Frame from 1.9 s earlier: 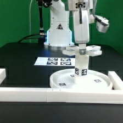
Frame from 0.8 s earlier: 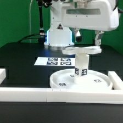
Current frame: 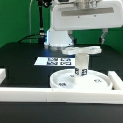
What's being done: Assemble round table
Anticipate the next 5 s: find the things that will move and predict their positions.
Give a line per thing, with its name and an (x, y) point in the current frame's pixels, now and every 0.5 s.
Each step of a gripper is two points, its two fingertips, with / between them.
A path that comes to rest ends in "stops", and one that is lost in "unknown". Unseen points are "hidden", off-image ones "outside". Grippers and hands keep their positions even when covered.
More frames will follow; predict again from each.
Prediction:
white cross-shaped table base: (82, 53) (82, 53) (82, 53) (82, 53) (82, 53) (82, 53) (82, 53) (82, 53) (80, 52) (79, 52) (76, 52)
white cylindrical table leg: (81, 70) (81, 70) (81, 70) (81, 70) (81, 70) (81, 70) (81, 70) (81, 70) (80, 69) (77, 69) (75, 69)
white round tabletop: (81, 82) (81, 82) (81, 82) (81, 82) (81, 82) (81, 82) (81, 82) (81, 81) (79, 81) (77, 80) (75, 80)
gripper: (77, 44)/(98, 43) (77, 45)/(97, 42) (81, 45)/(93, 41) (82, 46)/(88, 41) (81, 49)/(85, 44) (80, 52)/(83, 47) (80, 54)/(83, 48) (80, 53)/(83, 49) (77, 53)/(83, 49) (73, 52)/(84, 49) (69, 51)/(83, 49)

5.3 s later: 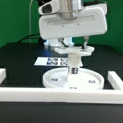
white cross-shaped table base: (74, 53) (75, 53) (76, 53) (78, 53) (80, 53) (82, 54) stops
white cylindrical table leg: (74, 68) (74, 69) (75, 69) (77, 69) (79, 70) (80, 70) stops
white round tabletop: (73, 80) (74, 80) (75, 81) (77, 81) (78, 81) (80, 81) stops
gripper: (68, 51)/(82, 50) (69, 51)/(82, 51) (72, 51)/(80, 52) (77, 52)/(80, 52) (81, 51)/(81, 52) (81, 42)/(83, 42) (78, 42)/(89, 42) (78, 42)/(97, 41) (78, 42)/(100, 41) (78, 43)/(98, 40) (83, 44)/(92, 42)

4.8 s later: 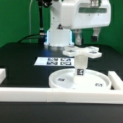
gripper: (80, 44)/(93, 42) (83, 44)/(90, 42) (86, 48)/(84, 44) (85, 51)/(83, 47) (84, 53)/(83, 48) (81, 51)/(80, 47) (79, 51)/(81, 47) (80, 50)/(83, 46) (77, 50)/(83, 46) (77, 51)/(84, 48) (77, 53)/(83, 49)

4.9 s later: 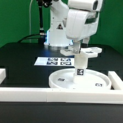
white cross-shaped table base: (81, 54) (80, 54) (81, 54) (83, 54) stops
gripper: (77, 53)/(83, 49) (78, 52)/(82, 50) (77, 52)/(84, 50) (75, 52)/(88, 51) (76, 51)/(90, 52) (76, 51)/(89, 52) (79, 51)/(87, 53) (82, 51)/(85, 54) (83, 49)/(85, 53) (83, 44)/(88, 47) (82, 46)/(97, 49)

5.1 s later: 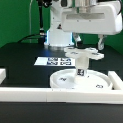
gripper: (81, 47)/(98, 49) (78, 48)/(99, 48) (78, 48)/(99, 47) (80, 49)/(96, 46) (84, 49)/(92, 44) (86, 50)/(85, 45) (85, 51)/(80, 46) (84, 52)/(80, 48) (84, 56)/(80, 50) (83, 55)/(81, 51) (82, 55)/(81, 51)

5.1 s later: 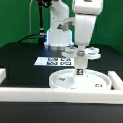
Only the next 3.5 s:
gripper: (81, 55)/(81, 51) (77, 54)/(85, 51) (75, 53)/(87, 51) (74, 53)/(88, 53) (75, 52)/(89, 53) (78, 52)/(89, 54) (81, 52)/(85, 55) (83, 52)/(83, 55)

